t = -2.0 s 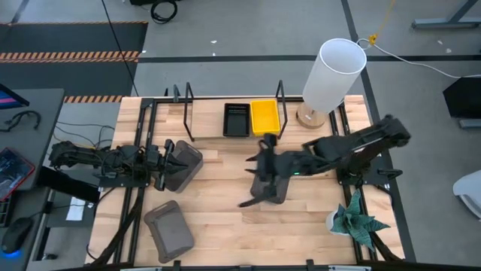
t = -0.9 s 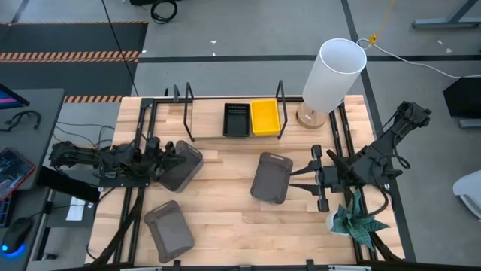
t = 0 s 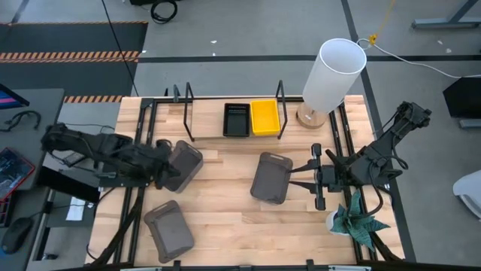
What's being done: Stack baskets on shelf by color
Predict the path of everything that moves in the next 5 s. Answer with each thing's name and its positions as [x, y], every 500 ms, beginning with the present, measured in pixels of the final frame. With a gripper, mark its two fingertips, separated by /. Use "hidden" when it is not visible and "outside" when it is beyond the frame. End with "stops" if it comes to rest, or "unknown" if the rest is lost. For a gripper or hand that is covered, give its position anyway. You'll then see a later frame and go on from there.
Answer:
translucent gray basket: [180, 166] [180, 166] [180, 166] [180, 166] [176, 165] [185, 167] [234, 170] [261, 165] [275, 163] [269, 170] [259, 170]
translucent gray basket: [271, 178] [271, 178] [271, 178] [271, 178] [271, 178] [271, 178] [271, 178] [271, 178] [271, 178] [269, 178] [259, 175]
robot's left gripper: [181, 175]/[181, 175] [172, 188]/[173, 190] [162, 179]/[162, 188] [165, 180]/[163, 190] [167, 186]/[167, 189] [179, 193]/[179, 193] [229, 200]/[229, 201] [258, 195]/[258, 195] [271, 191]/[271, 191] [261, 196]/[261, 196] [250, 198]/[250, 198]
robot's right gripper: [287, 181]/[287, 172] [287, 181]/[287, 172] [287, 181]/[286, 172] [287, 181]/[286, 172] [287, 181]/[286, 172] [287, 181]/[286, 172] [287, 181]/[286, 172] [296, 180]/[296, 171] [300, 179]/[301, 170] stops

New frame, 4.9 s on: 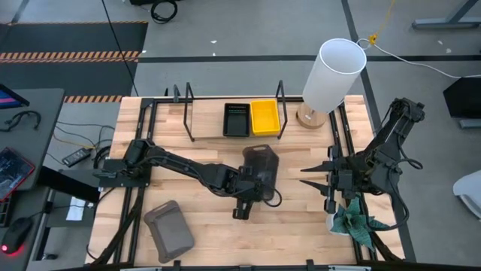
translucent gray basket: [260, 170] [253, 171] [250, 171] [242, 171] [236, 173] stops
translucent gray basket: [261, 175] [253, 175] [251, 175] [244, 175] [237, 176] stops
robot's left gripper: [253, 197]/[253, 197] [248, 197]/[248, 198] [246, 196]/[246, 201] [240, 197]/[240, 197] [234, 200]/[234, 200] [232, 195]/[234, 203] [204, 221]/[205, 229] [187, 217]/[188, 217] [166, 204]/[167, 206] [159, 199]/[164, 208] [164, 207]/[165, 210]
robot's right gripper: [300, 180]/[300, 170] [300, 180]/[300, 170] [300, 180]/[300, 170] [300, 180]/[300, 170] [299, 180]/[300, 170] [299, 180]/[300, 171] [297, 177]/[298, 168] [288, 178]/[288, 168] stops

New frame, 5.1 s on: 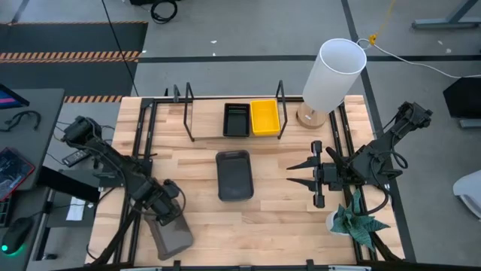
translucent gray basket: [234, 175] [234, 175] [234, 175] [234, 175] [237, 179] [233, 187] [225, 196] [219, 201] [214, 204] [208, 205] [201, 206]
translucent gray basket: [235, 176] [235, 176] [235, 176] [235, 176] [238, 180] [233, 188] [226, 197] [220, 202] [215, 204] [208, 206] [201, 207]
translucent gray basket: [168, 229] [183, 227] [210, 203] [224, 176] [225, 172] [223, 181] [221, 191] [216, 197] [210, 202] [205, 204] [201, 205]
robot's left gripper: [165, 208]/[165, 209] [180, 204]/[180, 204] [207, 178]/[207, 178] [220, 149]/[220, 149] [222, 150]/[222, 150] [222, 160]/[222, 161] [234, 166]/[234, 166] [233, 174]/[233, 174] [224, 175]/[224, 175] [217, 186]/[217, 186] [216, 183]/[213, 193]

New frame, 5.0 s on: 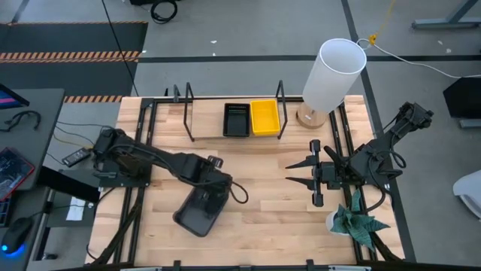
translucent gray basket: [201, 206] [201, 206] [201, 206] [200, 199] [195, 175] [203, 148] [203, 136] [203, 124] [204, 118] stops
translucent gray basket: [201, 207] [201, 207] [201, 207] [200, 199] [195, 175] [203, 149] [203, 137] [203, 126] [204, 120] stops
translucent gray basket: [201, 205] [201, 205] [201, 205] [200, 198] [195, 174] [203, 148] [203, 135] [203, 123] [204, 117] stops
robot's left gripper: [216, 183]/[213, 193] [200, 219]/[199, 228] [194, 228]/[192, 240] [193, 224]/[193, 226] [197, 203]/[197, 204] [204, 177]/[204, 178] [205, 162]/[206, 163] [207, 151]/[207, 152] [207, 142]/[207, 143] [209, 136]/[211, 141] [209, 134]/[210, 141]

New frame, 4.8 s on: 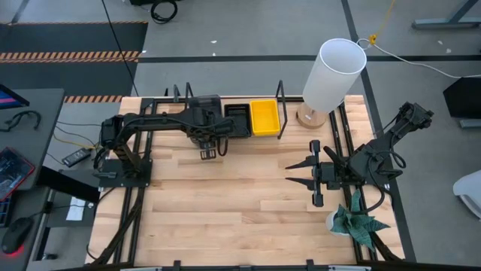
robot's left gripper: [209, 135]/[210, 142] [208, 129]/[209, 135] [208, 129]/[209, 134] [206, 127]/[208, 132] [217, 128]/[219, 133] [207, 149]/[207, 154] [193, 151]/[192, 156] [189, 151]/[189, 157] [189, 145]/[189, 151] [191, 149]/[191, 154] [191, 151]/[192, 156]
robot's right gripper: [285, 178]/[285, 169] [285, 178]/[285, 169] [285, 178]/[285, 169] [285, 178]/[285, 169] [285, 178]/[285, 169] [284, 182]/[284, 173] [294, 165]/[294, 157] [309, 158]/[308, 150] [302, 156]/[302, 153] [295, 151]/[295, 150] [295, 151]/[295, 150]

